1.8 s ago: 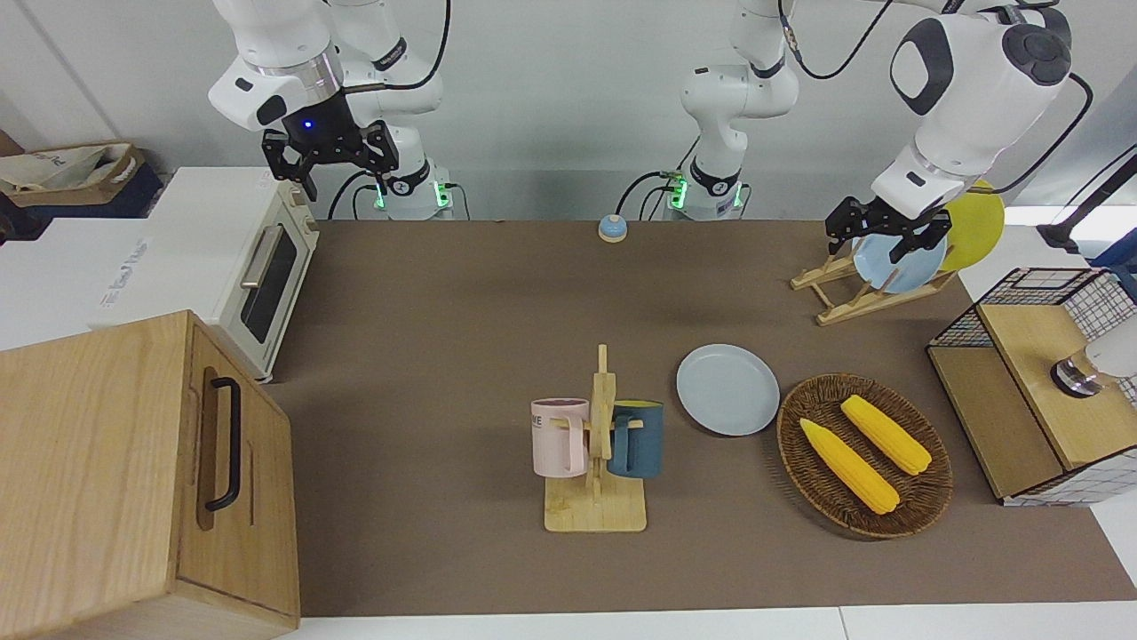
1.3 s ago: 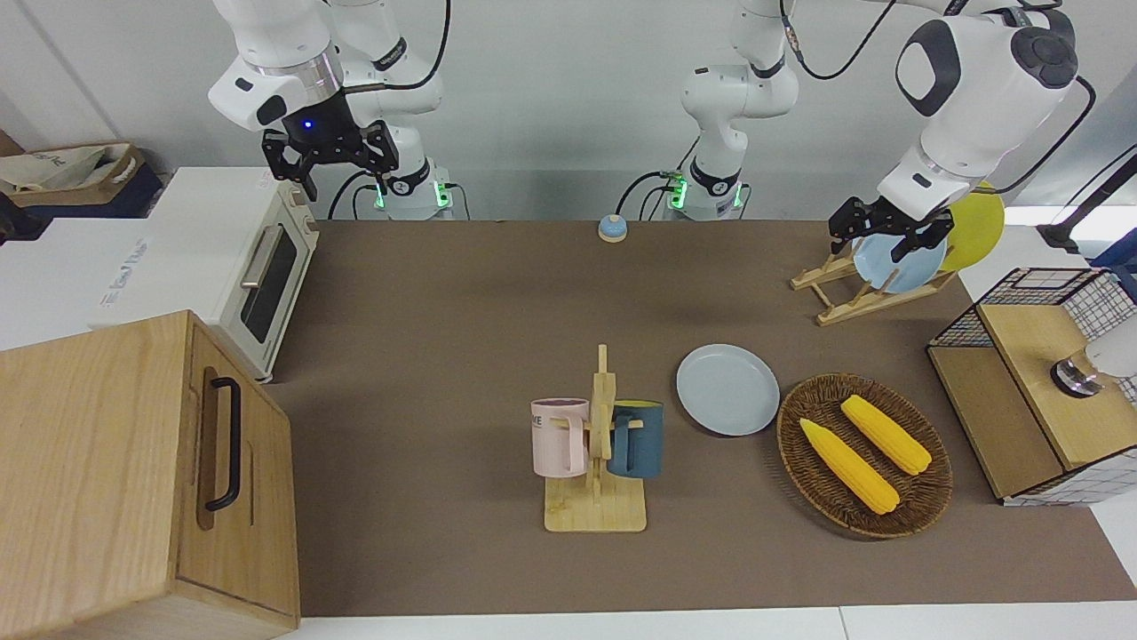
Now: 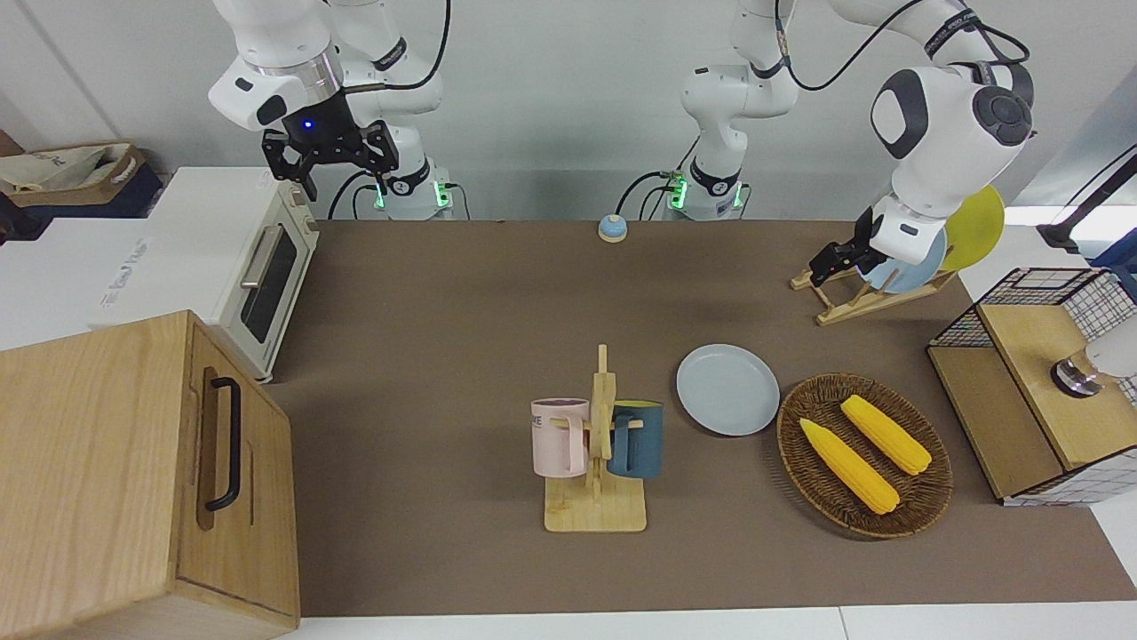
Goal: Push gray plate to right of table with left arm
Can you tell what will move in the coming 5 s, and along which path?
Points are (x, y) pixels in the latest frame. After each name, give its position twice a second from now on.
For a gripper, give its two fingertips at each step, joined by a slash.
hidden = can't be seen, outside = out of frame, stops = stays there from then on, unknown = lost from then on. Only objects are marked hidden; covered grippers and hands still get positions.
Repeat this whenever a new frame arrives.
gray plate: (727, 389) (727, 389) (727, 389) (727, 389) (727, 389) (727, 389) (727, 389) (727, 389) (725, 385) (723, 384) (704, 379)
right gripper: (814, 286)/(860, 277) (801, 300)/(845, 289) (775, 318)/(815, 302) (763, 328)/(797, 314) (752, 337)/(778, 325) (743, 346)/(763, 335) (740, 354)/(756, 344) (737, 362)/(748, 353) (744, 363)/(749, 357) (746, 363)/(750, 357) (731, 360)/(734, 354)

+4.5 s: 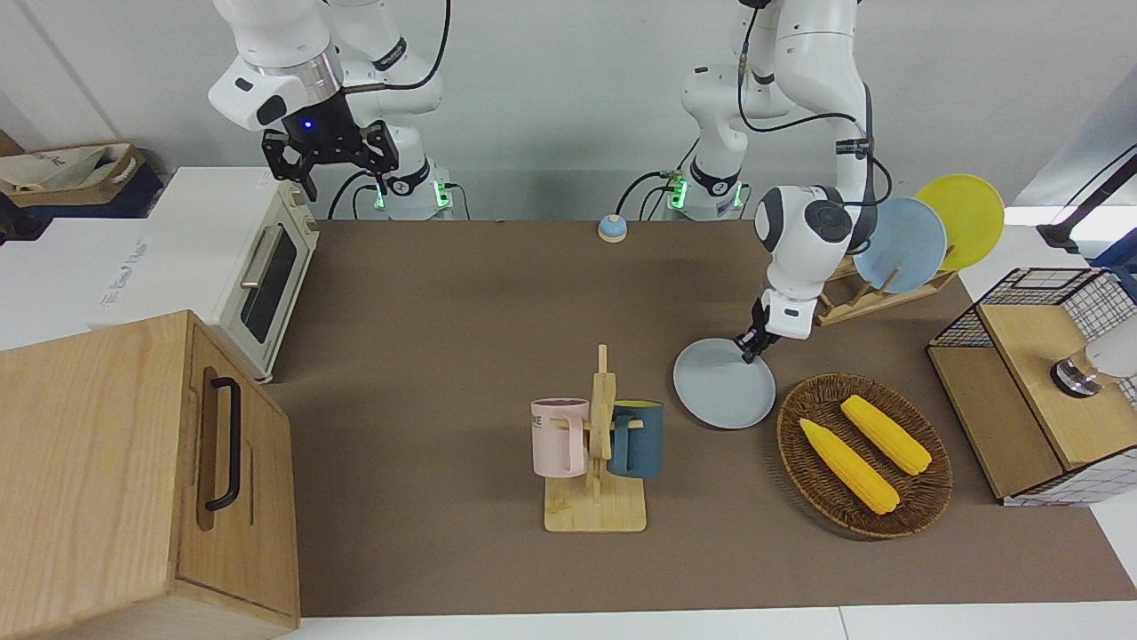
gray plate: (723, 384) (703, 379) (660, 371) (615, 363) (573, 356) (538, 352) (512, 348) (477, 340) (446, 335) stops
right gripper: (746, 363)/(750, 357) (729, 359)/(733, 354) (687, 350)/(691, 345) (643, 341)/(647, 336) (602, 333)/(605, 328) (566, 329)/(570, 323) (540, 325)/(544, 320) (507, 317)/(511, 312) (478, 312)/(482, 306) (471, 314)/(481, 306) (468, 318)/(494, 300)

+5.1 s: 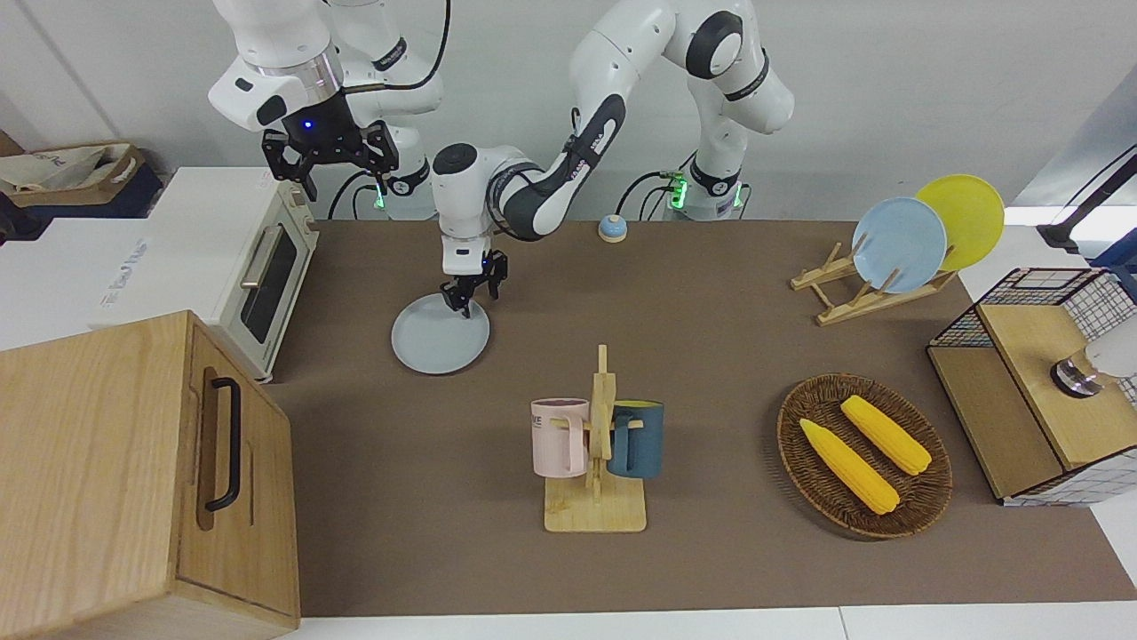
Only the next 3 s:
right gripper: (467, 318)/(496, 299) (468, 312)/(507, 287) (517, 289)/(563, 267) (682, 249)/(739, 229) (782, 245)/(837, 232) (816, 255)/(873, 247) (827, 270)/(887, 267)

